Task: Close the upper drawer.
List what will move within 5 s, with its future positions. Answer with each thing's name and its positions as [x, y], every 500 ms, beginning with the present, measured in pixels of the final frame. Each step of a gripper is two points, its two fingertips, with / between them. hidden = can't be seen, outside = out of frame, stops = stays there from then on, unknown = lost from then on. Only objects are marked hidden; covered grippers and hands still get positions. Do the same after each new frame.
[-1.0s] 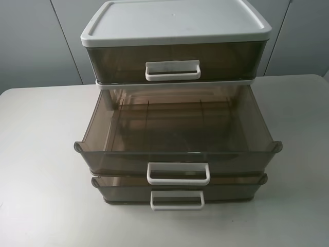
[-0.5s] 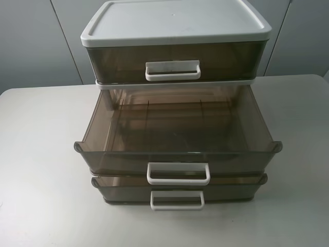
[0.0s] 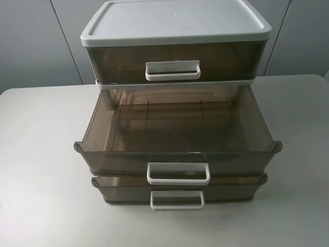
translucent brown drawer with white handle: [178, 133] [178, 133] [178, 133] [178, 133] [178, 133] [172, 128] [172, 114] [174, 104] [175, 102] stops
black robot gripper: outside outside outside [157, 220]/[186, 242] [166, 241]/[194, 246] [165, 240]/[190, 246] [167, 194]/[184, 205] [167, 157]/[178, 170] [160, 154]/[172, 167] [227, 114]/[236, 124] outside

